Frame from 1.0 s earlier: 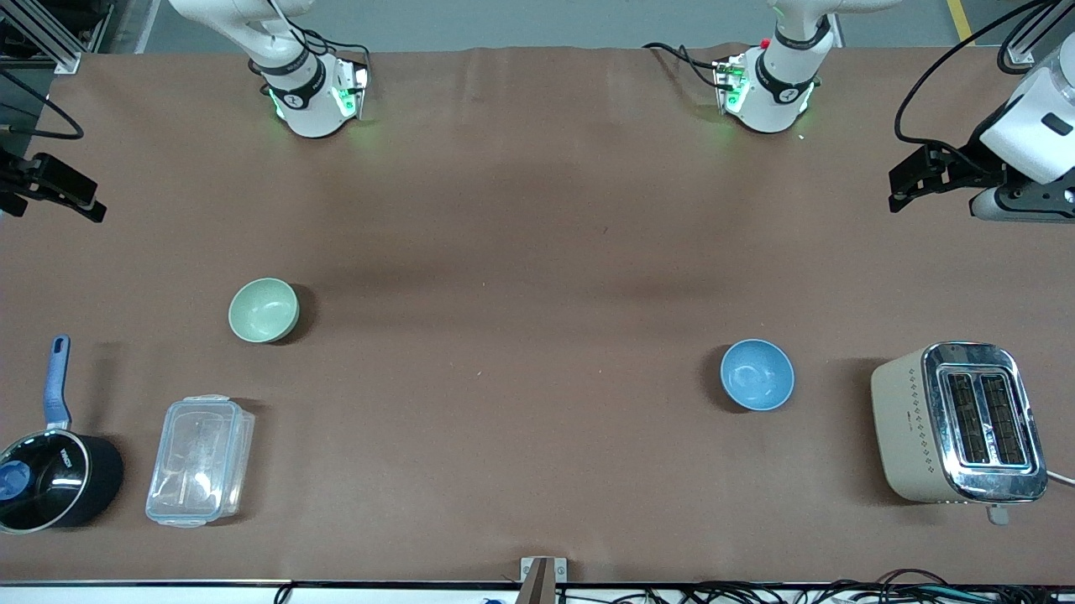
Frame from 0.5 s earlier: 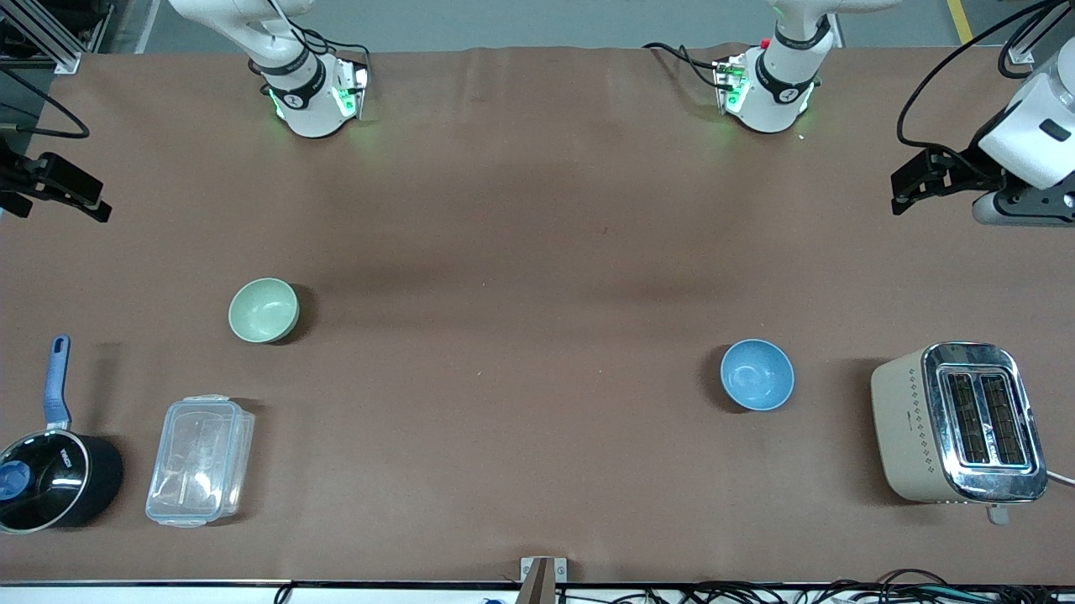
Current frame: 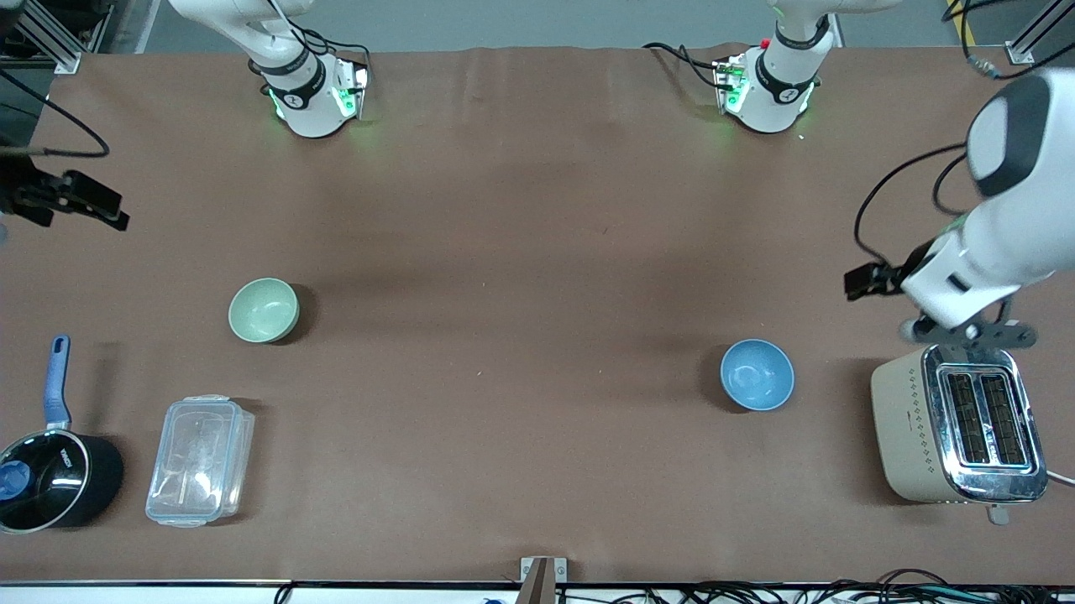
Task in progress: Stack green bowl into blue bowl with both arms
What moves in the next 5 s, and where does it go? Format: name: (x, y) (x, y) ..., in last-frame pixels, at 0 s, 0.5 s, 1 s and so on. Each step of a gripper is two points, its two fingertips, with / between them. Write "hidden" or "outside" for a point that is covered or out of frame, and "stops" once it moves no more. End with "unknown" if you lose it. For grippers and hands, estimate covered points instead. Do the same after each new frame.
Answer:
green bowl: (264, 310) (264, 310) (264, 310) (264, 310) (264, 308) (266, 303) (294, 312) (356, 309) (458, 287) (521, 290) (530, 299)
blue bowl: (756, 374) (756, 374) (756, 374) (744, 377) (693, 375) (591, 347) (534, 325) stops
robot's left gripper: (851, 297)/(915, 301) (794, 364)/(845, 367) (772, 380)/(805, 381) (780, 380)/(782, 380) (732, 388)/(734, 388) (624, 347)/(626, 347) (565, 326)/(567, 326) (546, 331)/(564, 331) (635, 359)/(688, 351) (780, 314)/(848, 306) (873, 240)/(948, 236)
robot's right gripper: (55, 222)/(125, 225) (140, 291)/(194, 291) (185, 302)/(231, 301) (218, 305)/(257, 304) (238, 305)/(246, 305) (231, 305)/(233, 305) (262, 311)/(264, 311) (325, 305)/(327, 305) (425, 279)/(427, 280) (493, 279)/(496, 280) (506, 294)/(508, 294)

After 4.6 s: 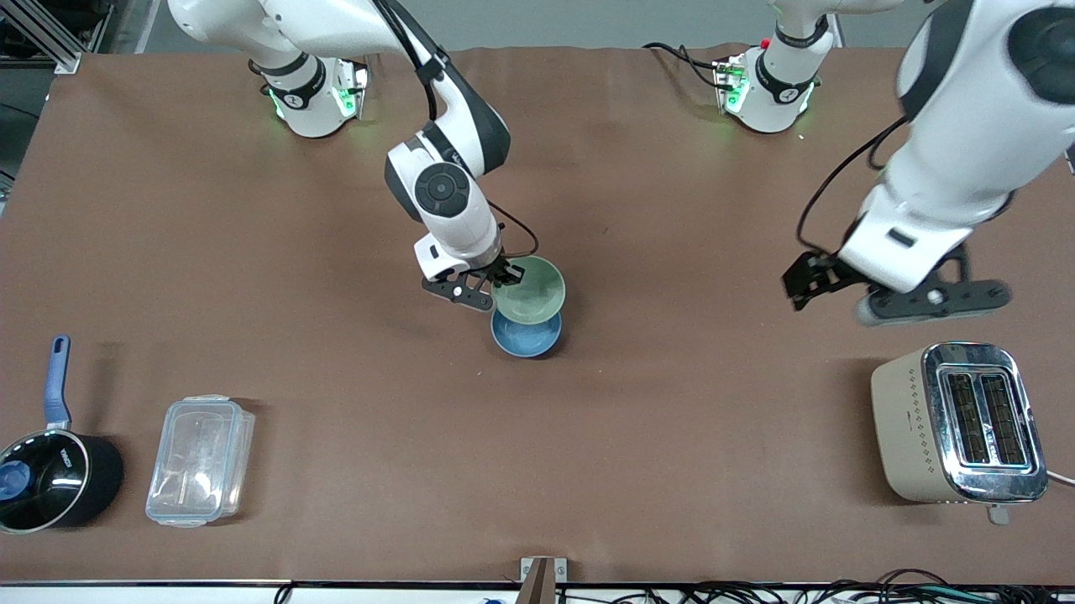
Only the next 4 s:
green bowl: (529, 290) (530, 301) (531, 311) (526, 320) stops
robot's left gripper: (797, 305)/(867, 298) (884, 231)/(959, 228) (926, 198)/(1002, 196) (919, 198)/(995, 197) stops
robot's right gripper: (497, 281)/(499, 281) (506, 295)/(508, 296) (503, 301)/(505, 301) (493, 308)/(510, 315) (393, 314)/(441, 335) (180, 257)/(240, 275) (58, 216)/(127, 229) (22, 220)/(93, 230) outside/(67, 226)

